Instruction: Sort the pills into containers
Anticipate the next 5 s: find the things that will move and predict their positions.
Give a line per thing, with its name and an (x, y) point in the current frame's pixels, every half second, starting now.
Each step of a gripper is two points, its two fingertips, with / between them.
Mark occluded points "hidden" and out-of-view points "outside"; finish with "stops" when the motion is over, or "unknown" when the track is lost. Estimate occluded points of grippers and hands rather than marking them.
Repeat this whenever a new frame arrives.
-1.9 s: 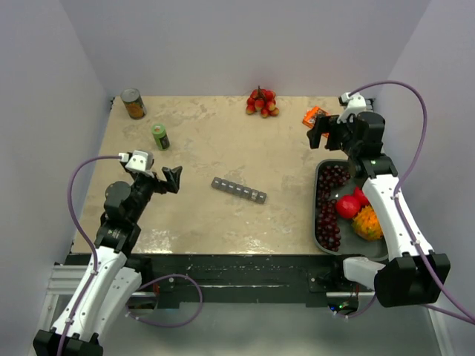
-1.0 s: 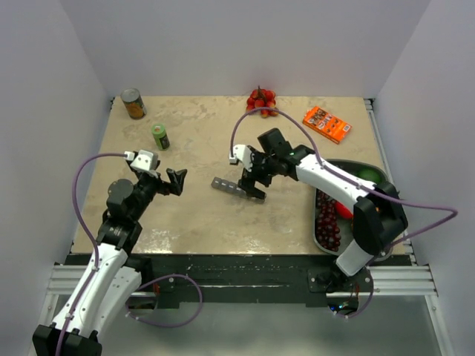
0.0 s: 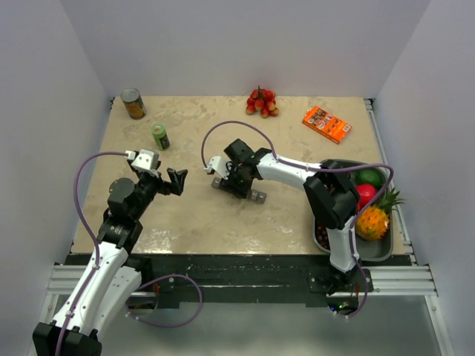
grey weekly pill organizer: (239, 191) (238, 191) (235, 193) (231, 197) (231, 200) (230, 201) (228, 204) stops
robot's left gripper: (160, 162)/(186, 169) (177, 181)/(196, 179) (199, 197)/(209, 189) (208, 202)/(215, 195) (215, 199)/(217, 197) (214, 200)/(216, 198) (213, 201)/(216, 199) (212, 207)/(215, 205) stops
robot's right gripper: (237, 196)/(241, 184) (238, 197)/(240, 187) (235, 198)/(236, 188) (232, 203)/(232, 193) (232, 206)/(231, 196) (232, 207)/(231, 197) (234, 204)/(234, 192) (237, 196)/(239, 185) (230, 215)/(230, 194) (232, 201)/(234, 193) (233, 197)/(235, 191)

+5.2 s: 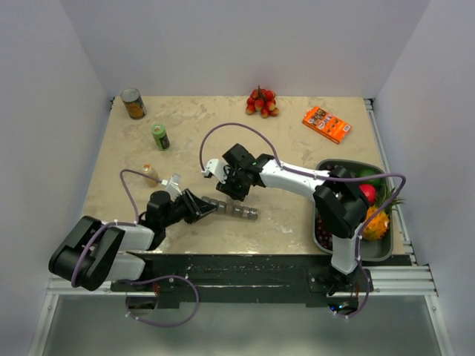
grey weekly pill organizer: (229, 208) (234, 197) (233, 195) stops
clear bottle of yellow pills: (151, 176) (151, 176) (151, 176) (151, 176) hidden (154, 175) (164, 172) (178, 171) (248, 198) (253, 195) (254, 194)
robot's left gripper: (213, 208)/(216, 206) (220, 195)/(223, 193) (214, 197)/(225, 189) (195, 195)/(212, 188) (164, 157)/(186, 153) (135, 163)/(154, 159) (141, 170)/(152, 168) (168, 163)/(179, 162) (240, 190)/(247, 192) (247, 184)/(254, 186) (245, 186)/(251, 187)
robot's right gripper: (234, 198)/(236, 190) (247, 179)/(256, 158) (250, 186)/(259, 164) (252, 184)/(262, 161) (261, 184)/(271, 160) (261, 191)/(268, 167) (261, 192)/(267, 168) (260, 200)/(262, 175) (256, 204)/(256, 180) (251, 207)/(250, 192) (250, 208)/(249, 191)

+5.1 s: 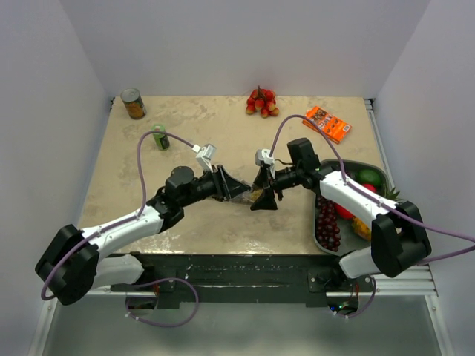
robot's left gripper: (244, 185)/(250, 186) (243, 182)/(248, 182) (243, 183)/(249, 183) (223, 172)/(236, 195) (240, 190)/(242, 217) (247, 193)/(249, 206) (244, 193)/(249, 200) (242, 201)/(254, 191) (226, 196)/(234, 222) (244, 185)/(246, 211) (247, 193)/(248, 205)

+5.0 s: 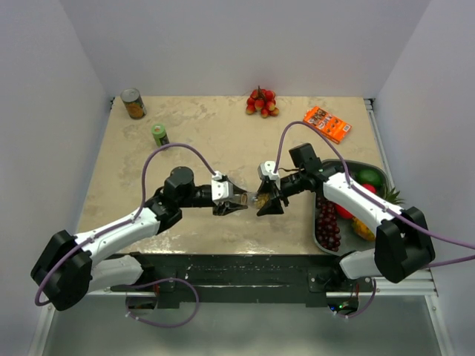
robot's left gripper: (247, 193)/(248, 205) (245, 198)/(250, 196) (241, 200)/(253, 205) (237, 192)/(243, 219) (239, 185)/(245, 213) (242, 188)/(247, 216) (247, 187)/(252, 212) (250, 195)/(254, 205) (249, 201)/(253, 195) (244, 201)/(247, 193) (246, 201)/(248, 193)

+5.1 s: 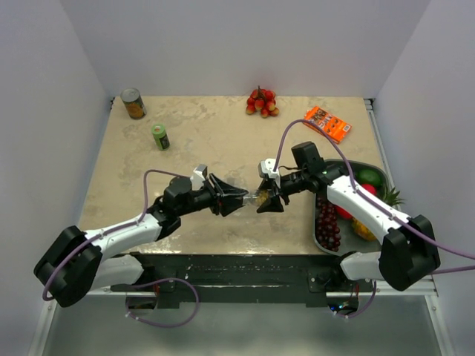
small gold bottle cap: (245, 198) (246, 197) (245, 196) (245, 197) (246, 199) (246, 200) (249, 198) hidden (229, 190) (199, 196) (177, 203)
robot's left gripper: (246, 202)/(248, 193) (248, 201)/(251, 191) (241, 207)/(250, 196) (219, 188)/(230, 211) (237, 185)/(241, 215) (249, 192)/(250, 206) (250, 193)/(251, 205) (246, 194)/(251, 195) (242, 196)/(246, 191) (183, 191)/(190, 184) (165, 211)/(180, 198)

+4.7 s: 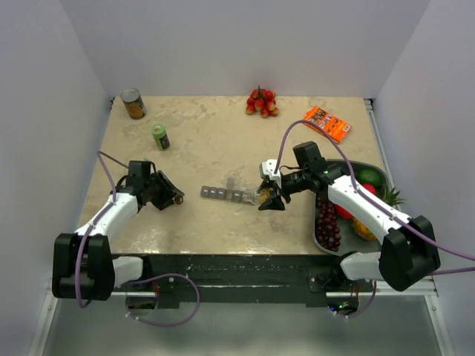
clear bottle of yellow pills: (258, 197) (258, 191) (277, 128) (302, 116) (310, 126) (301, 127) (285, 148) (270, 170) (246, 195) (241, 196) (240, 196)
robot's left gripper: (175, 201)/(182, 194) (162, 210)/(180, 196) (177, 185)/(193, 183) (185, 183)/(198, 187) (186, 183)/(199, 188) (188, 183)/(200, 189) (189, 184)/(201, 190) (190, 184)/(201, 190) (185, 184)/(199, 189) (175, 180)/(193, 183) (175, 180)/(193, 183)
robot's right gripper: (258, 207)/(256, 193) (259, 207)/(257, 192) (265, 142)/(270, 125) (291, 133)/(304, 119) (285, 134)/(299, 123) (283, 133)/(296, 123) (266, 169)/(270, 153) (268, 181)/(268, 167) (247, 210)/(246, 197) (242, 209)/(243, 199) (242, 209)/(244, 200)

